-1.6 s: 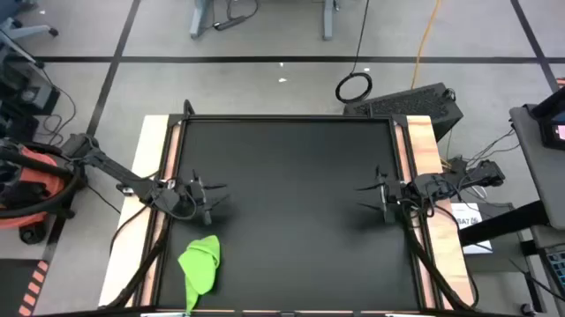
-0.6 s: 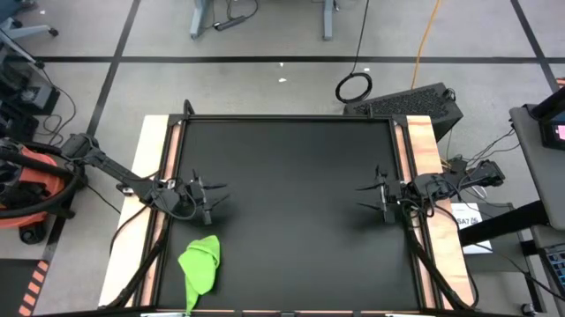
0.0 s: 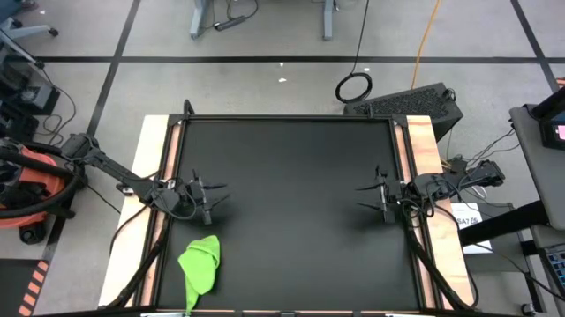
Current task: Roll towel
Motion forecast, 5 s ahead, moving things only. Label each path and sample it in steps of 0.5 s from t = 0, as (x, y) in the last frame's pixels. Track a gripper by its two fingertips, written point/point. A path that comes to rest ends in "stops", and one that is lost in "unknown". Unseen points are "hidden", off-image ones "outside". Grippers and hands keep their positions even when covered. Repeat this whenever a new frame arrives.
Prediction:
left gripper: (228, 185)/(230, 195) (228, 185)/(230, 195) (228, 185)/(230, 195) (228, 185)/(230, 195) (228, 185)/(230, 195) (228, 185)/(230, 195) (228, 185)/(230, 195) (226, 190)/(227, 199) (219, 213)/(217, 223) (212, 237)/(206, 247) (211, 252)/(195, 264)

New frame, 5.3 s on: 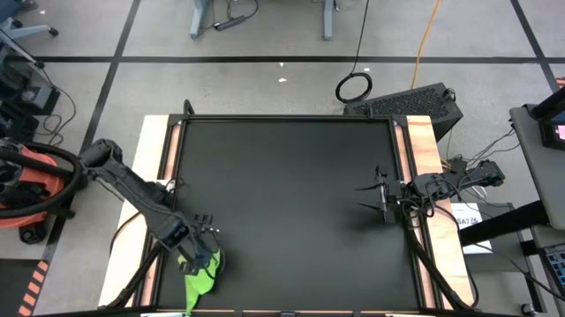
green towel: (200, 267) (203, 268) (239, 251) (268, 214) (275, 242) (288, 209) (297, 193) (301, 190) (302, 195) (301, 205) (316, 218)
left gripper: (213, 256)/(194, 267) (208, 250)/(204, 252) (245, 238)/(242, 240) (253, 217)/(252, 220) (276, 226)/(275, 229) (292, 191)/(291, 194) (301, 175)/(300, 178) (305, 173)/(304, 175) (303, 178)/(302, 181) (298, 189)/(297, 192) (286, 210)/(284, 213)
right gripper: (355, 189)/(356, 203) (355, 189)/(356, 203) (355, 189)/(356, 203) (355, 189)/(356, 203) (358, 186)/(361, 196) (350, 186)/(352, 201) (339, 187)/(339, 202) (325, 189)/(323, 201) (326, 198)/(324, 205) (335, 211)/(335, 214) (365, 221)/(366, 224)

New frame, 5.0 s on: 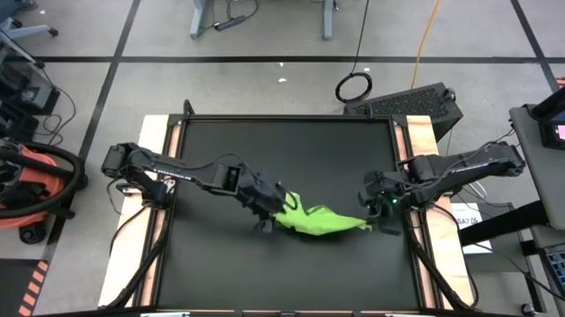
green towel: (316, 218) (318, 223) (316, 223) (316, 223) (316, 223) (316, 223) (318, 224) (309, 195) (306, 204) stops
left gripper: (286, 210)/(284, 213) (298, 207)/(291, 217) (295, 199)/(282, 208) (294, 200)/(283, 208) (293, 200)/(283, 208) (293, 203)/(286, 208) (296, 206)/(293, 209) (286, 181)/(284, 183) (268, 203)/(267, 206) (277, 203)/(272, 217) (280, 202)/(272, 216)
right gripper: (365, 221)/(366, 224) (365, 225)/(365, 227) (359, 226)/(360, 229) (358, 226)/(359, 229) (357, 226)/(358, 228) (356, 225)/(357, 228) (356, 225)/(357, 228) (350, 209)/(351, 212) (350, 204)/(350, 207) (350, 209)/(351, 211) (353, 213)/(354, 216)

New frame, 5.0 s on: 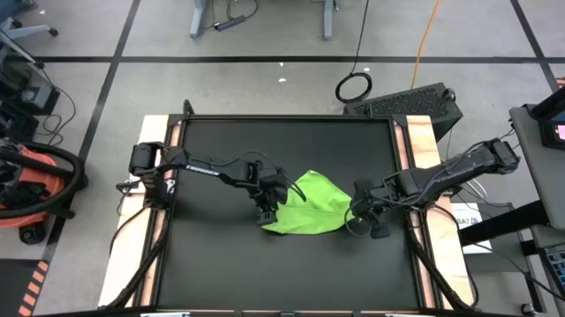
green towel: (306, 206) (306, 207) (305, 208) (305, 208) (304, 208) (302, 209) (300, 210) (298, 211) (300, 217) stops
left gripper: (280, 202)/(272, 216) (277, 199)/(269, 212) (274, 199)/(267, 211) (275, 200)/(269, 212) (281, 200)/(275, 214) (296, 201)/(290, 217) (319, 198)/(313, 214) (333, 203)/(326, 217) (327, 215)/(322, 229) (321, 216)/(317, 230) (316, 215)/(312, 230)
right gripper: (353, 213)/(354, 216) (353, 214)/(353, 216) (352, 214)/(353, 217) (350, 214)/(351, 217) (346, 214)/(347, 217) (343, 214)/(343, 217) (336, 210)/(337, 212) (335, 203)/(336, 205) (337, 204)/(338, 207) (339, 202)/(340, 204) (339, 200)/(340, 203)

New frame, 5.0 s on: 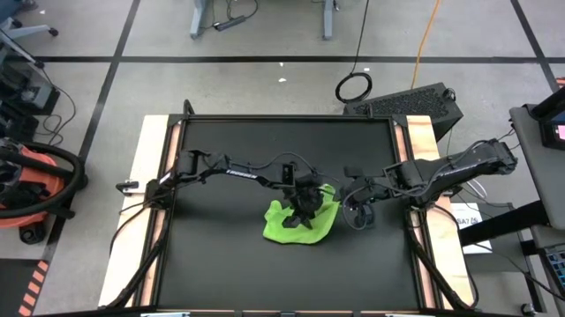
green towel: (304, 215) (304, 213) (306, 211) (310, 210) (313, 210) (312, 208) (309, 202) (311, 181) (308, 171) (299, 191) (300, 213)
left gripper: (316, 215)/(312, 230) (310, 214)/(305, 230) (293, 209)/(286, 225) (282, 206)/(275, 220) (281, 211)/(279, 216) (280, 209)/(278, 212) (277, 191)/(275, 194) (265, 154)/(264, 157) (251, 134)/(250, 137) (245, 159)/(244, 161) (245, 181)/(243, 184)
right gripper: (339, 200)/(340, 203) (343, 196)/(344, 199) (353, 196)/(354, 199) (359, 197)/(360, 200) (359, 198)/(360, 201) (360, 198)/(361, 201) (361, 199)/(362, 202) (363, 184)/(364, 187) (362, 172)/(363, 174) (359, 183)/(360, 186) (360, 198)/(361, 201)

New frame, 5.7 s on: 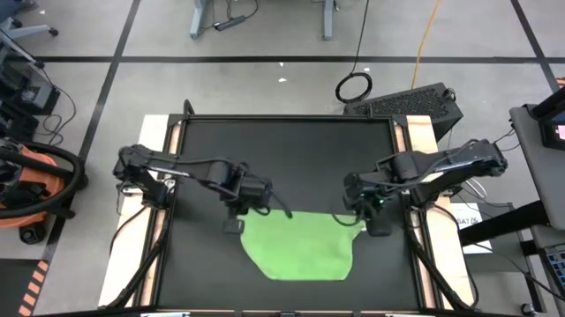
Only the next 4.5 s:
green towel: (300, 244) (303, 217) (304, 227) (304, 237) (309, 224) (312, 214) (313, 217) (315, 219) stops
left gripper: (245, 212)/(242, 215) (258, 188)/(255, 191) (259, 194)/(256, 197) (260, 200)/(257, 203) (264, 198)/(261, 201) (267, 200)/(265, 203) (269, 208)/(266, 210) (272, 214)/(268, 218) (276, 220)/(270, 227) (287, 203)/(280, 211)
right gripper: (361, 219)/(362, 222) (357, 200)/(358, 203) (360, 203)/(360, 205) (363, 206)/(363, 208) (354, 193)/(355, 196) (352, 185)/(353, 188) (358, 187)/(359, 190) (362, 191)/(365, 197) (364, 196)/(373, 210) (361, 192)/(368, 207)

